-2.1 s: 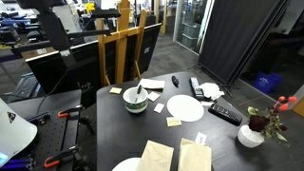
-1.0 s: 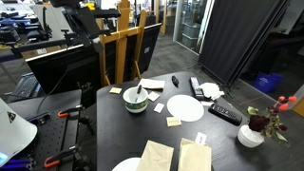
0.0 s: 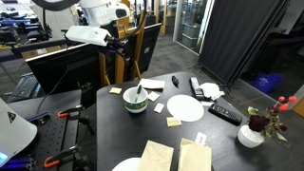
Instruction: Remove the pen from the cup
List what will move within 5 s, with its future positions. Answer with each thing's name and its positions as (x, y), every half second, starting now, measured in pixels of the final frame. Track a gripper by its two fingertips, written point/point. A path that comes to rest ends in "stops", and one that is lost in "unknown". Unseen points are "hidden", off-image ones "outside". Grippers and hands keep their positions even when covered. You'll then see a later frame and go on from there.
gripper: (128, 64)/(111, 61) (131, 75)/(114, 71) (129, 83)/(113, 79) (130, 84)/(113, 80) (136, 86)/(119, 83) (142, 90)/(126, 86) (142, 92)/(132, 90) (143, 93)/(132, 91) (141, 96)/(135, 94) (140, 95)/(138, 95) (142, 87)/(140, 87)

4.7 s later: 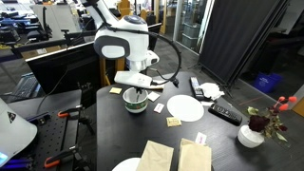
gray marker pen with black cap: (138, 93) (138, 88) (142, 86) (143, 98) (145, 109) (150, 116) (157, 119) (163, 123) (167, 130) (169, 135) (169, 135)
gripper: (141, 93)/(139, 92) (143, 82)/(140, 82) (147, 80)/(144, 79) (148, 90)/(145, 89) (152, 103)/(149, 102) (158, 112)/(156, 110) (165, 118)/(164, 115) (171, 122)/(170, 119) (174, 128)/(173, 123) (177, 131)/(172, 115) (177, 123)/(171, 104)

